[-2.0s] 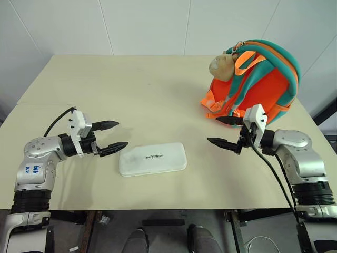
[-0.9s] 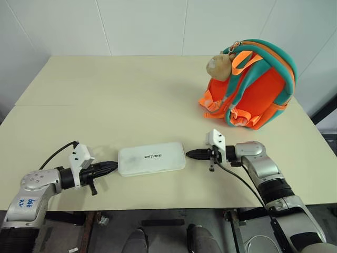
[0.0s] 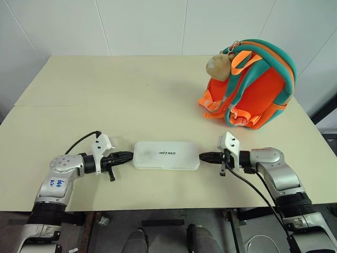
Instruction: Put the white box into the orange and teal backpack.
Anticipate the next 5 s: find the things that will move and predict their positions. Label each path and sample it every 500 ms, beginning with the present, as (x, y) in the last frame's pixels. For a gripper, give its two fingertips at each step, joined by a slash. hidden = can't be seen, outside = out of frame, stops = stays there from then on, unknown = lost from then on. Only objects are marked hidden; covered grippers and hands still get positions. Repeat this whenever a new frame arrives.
white box: (166, 155) (168, 155) (168, 155) (168, 155) (162, 155) (161, 154) (166, 156) (172, 156) (157, 144) (153, 143) (145, 138)
orange and teal backpack: (254, 86) (254, 86) (254, 86) (254, 86) (254, 86) (254, 86) (254, 86) (254, 86) (251, 84) (250, 82) (243, 80)
tan plush zipper charm: (222, 67) (222, 67) (222, 67) (222, 67) (222, 67) (222, 67) (222, 67) (222, 67) (218, 67) (218, 61) (211, 59)
left gripper: (133, 153)/(133, 157) (132, 152)/(134, 157) (120, 148)/(127, 157) (135, 156)/(140, 155) (141, 158)/(146, 156) (146, 155)/(151, 153) (152, 157)/(156, 155) (155, 161)/(159, 160) (144, 154)/(147, 152) (141, 154)/(144, 152) (135, 149)/(138, 147)
right gripper: (199, 155)/(200, 158) (212, 150)/(211, 154) (215, 142)/(210, 158) (205, 151)/(200, 166) (195, 153)/(189, 170) (193, 152)/(187, 171) (199, 156)/(193, 176) (215, 151)/(209, 168) (244, 101)/(228, 112) (232, 80)/(215, 91) (218, 76)/(207, 80)

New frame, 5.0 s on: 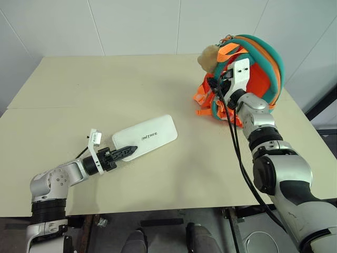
white box: (145, 138) (120, 124) (114, 95) (114, 97) (115, 105) (118, 98) (134, 102) (159, 103) hidden hidden hidden
orange and teal backpack: (243, 80) (221, 89) (194, 115) (195, 115) (196, 115) (198, 116) (199, 117) (200, 117) (195, 119) (189, 120) (191, 119)
tan plush zipper charm: (211, 59) (180, 87) (167, 122) (169, 124) (168, 122) (166, 121) (166, 123) (165, 124) (157, 128) (153, 131) (159, 127)
left gripper: (135, 149)/(138, 147) (113, 138)/(115, 135) (105, 115)/(108, 114) (104, 117)/(107, 120) (104, 120)/(110, 130) (106, 111)/(112, 123) (119, 109)/(123, 122) (154, 109)/(155, 123) (167, 114)/(164, 132) (151, 114)/(148, 139) (145, 119)/(144, 145)
right gripper: (218, 76)/(207, 80) (187, 106)/(182, 105) (193, 138)/(188, 139) (191, 137)/(187, 138) (191, 138)/(186, 139) (195, 143)/(190, 144) (195, 144)/(191, 146) (191, 144)/(187, 146) (187, 145)/(182, 147) stops

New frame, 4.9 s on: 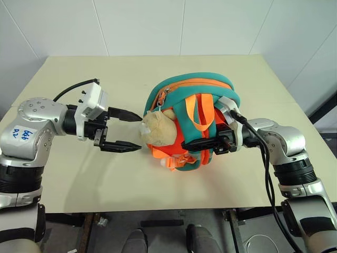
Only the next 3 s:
tan plush zipper charm: (158, 128) (160, 123) (156, 120) (146, 128) (137, 135) (136, 137) (135, 139)
left gripper: (143, 120)/(142, 148) (152, 115)/(156, 136) (153, 113)/(158, 126) (144, 123)/(148, 133) (137, 131)/(140, 138) (124, 128)/(132, 142) (111, 125)/(124, 145)
right gripper: (186, 145)/(182, 146) (184, 144)/(180, 145) (183, 143)/(179, 145) (183, 144)/(179, 145) (182, 142)/(178, 143) (213, 134)/(206, 143) (244, 125)/(233, 142)

